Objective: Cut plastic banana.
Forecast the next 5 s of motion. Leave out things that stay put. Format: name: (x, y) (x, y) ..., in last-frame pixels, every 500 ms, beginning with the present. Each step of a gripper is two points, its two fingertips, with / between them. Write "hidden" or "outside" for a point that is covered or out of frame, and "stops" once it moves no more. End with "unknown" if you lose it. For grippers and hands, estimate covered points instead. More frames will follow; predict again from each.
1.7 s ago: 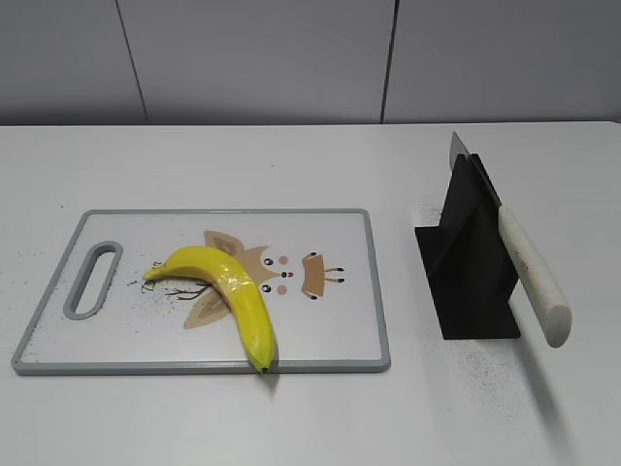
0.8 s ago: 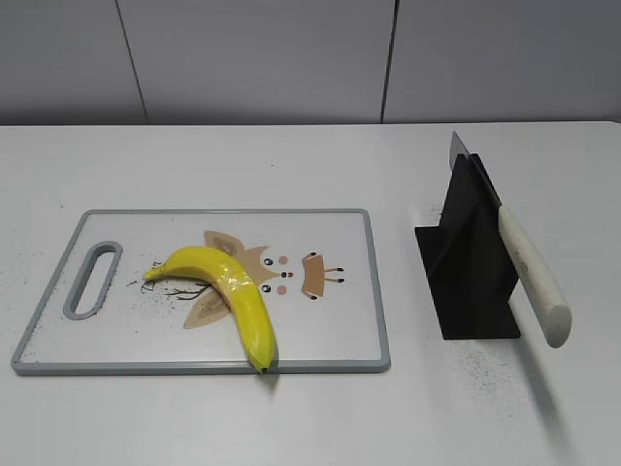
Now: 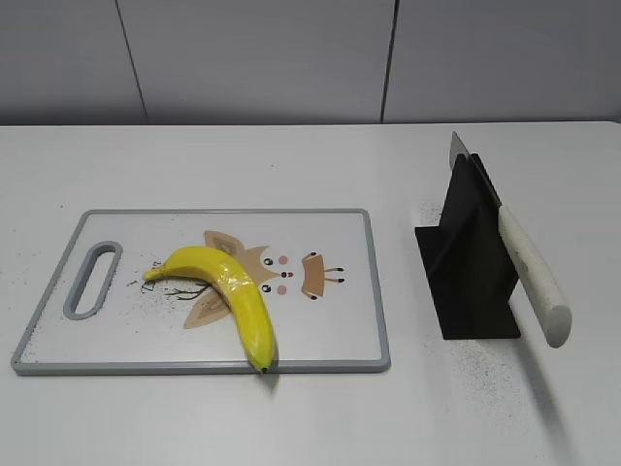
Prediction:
white-handled knife: (506, 226) (506, 226) (506, 226) (506, 226) (510, 224) (521, 210) (537, 145) (490, 99) (420, 120) (361, 149) (303, 168)
robot's left gripper: outside outside outside outside outside outside outside outside outside (45, 65)/(56, 121) (148, 162)/(142, 211)
robot's right gripper: outside outside (573, 252)/outside (514, 280)/(572, 276) (514, 282)/(532, 282) (526, 255)/(545, 257) (553, 176)/(573, 178) (525, 117)/(537, 108) (499, 150)/(499, 136) (402, 173)/(398, 161) (357, 183)/(351, 172)

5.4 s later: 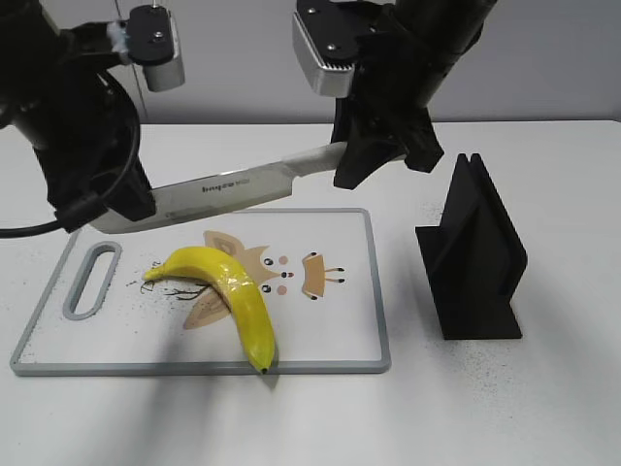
white-handled knife: (257, 183) (257, 234) (257, 263) (255, 227) (253, 190) (295, 147) (358, 100) (433, 108) (524, 187) (564, 201) (550, 195)
robot's left gripper: (150, 195)/(149, 200) (161, 257)/(161, 257) (171, 282)/(171, 282) (150, 204)/(150, 204) (156, 169)/(162, 223) (93, 85)/(124, 130) outside/(21, 83) outside outside outside outside
robot's right gripper: (350, 177)/(345, 166) (339, 226)/(334, 216) (342, 261)/(338, 251) (343, 173)/(338, 161) (345, 169)/(341, 157) (354, 166)/(354, 154) (400, 129)/(409, 120) (462, 124)/(480, 122) (540, 229)/(561, 231) (583, 243)/(604, 246) (575, 226)/(596, 228)

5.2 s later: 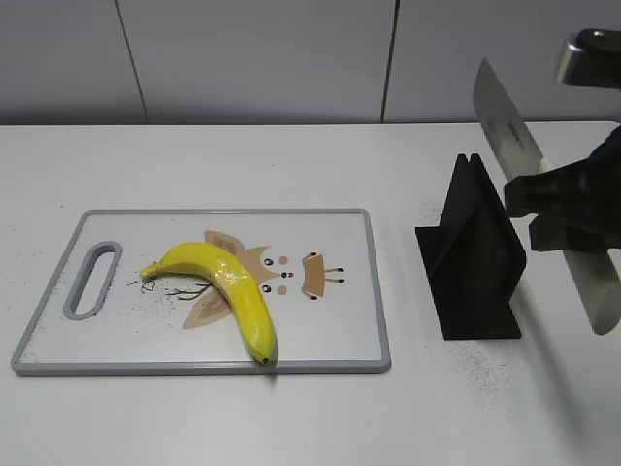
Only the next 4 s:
white-handled knife: (543, 192) (524, 217) (520, 223) (514, 230) (510, 235) stops
robot's right gripper: (549, 228)/(569, 229) (526, 248)/(545, 248) (525, 253)/(544, 253) (496, 258)/(563, 258) (510, 113)/(593, 101) outside outside outside outside

